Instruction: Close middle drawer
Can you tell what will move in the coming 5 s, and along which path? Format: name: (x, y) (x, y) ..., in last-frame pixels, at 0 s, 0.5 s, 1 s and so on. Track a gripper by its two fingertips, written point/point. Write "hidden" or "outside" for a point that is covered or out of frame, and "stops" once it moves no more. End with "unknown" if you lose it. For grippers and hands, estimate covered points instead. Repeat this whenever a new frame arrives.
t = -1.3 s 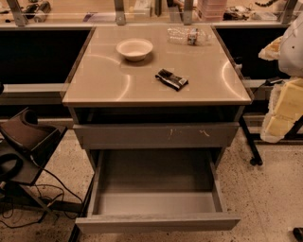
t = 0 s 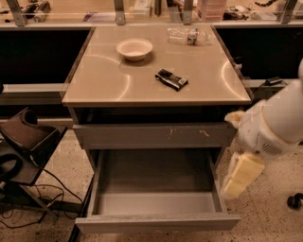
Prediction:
gray drawer: (157, 189) (157, 189) (157, 189) (157, 189) (157, 189) (157, 189) (157, 189) (157, 189) (157, 187) (157, 183) (157, 180)
robot gripper: (227, 195)/(226, 118) (221, 230)/(223, 158) (218, 240)/(222, 172) (198, 240)/(202, 184) (188, 240)/(194, 200) (185, 240)/(193, 217) (182, 240)/(194, 229) (179, 240)/(192, 233) (175, 240)/(190, 228) (172, 240)/(188, 218) (169, 240)/(186, 208)

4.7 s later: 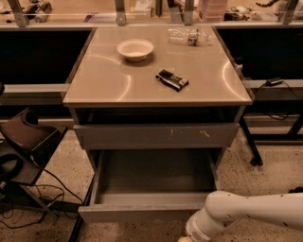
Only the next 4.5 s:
gray drawer: (157, 181) (157, 176) (157, 166) (157, 166) (157, 163) (156, 157) (156, 155) (155, 152) (155, 148) (155, 148)
robot gripper: (170, 240)/(187, 215) (169, 239)/(185, 205) (168, 231)/(183, 198) (167, 228)/(182, 194) (165, 220)/(180, 188) (166, 212)/(181, 181) (168, 199)/(183, 171) (167, 195)/(182, 168) (167, 193)/(183, 166) (166, 188)/(182, 162)

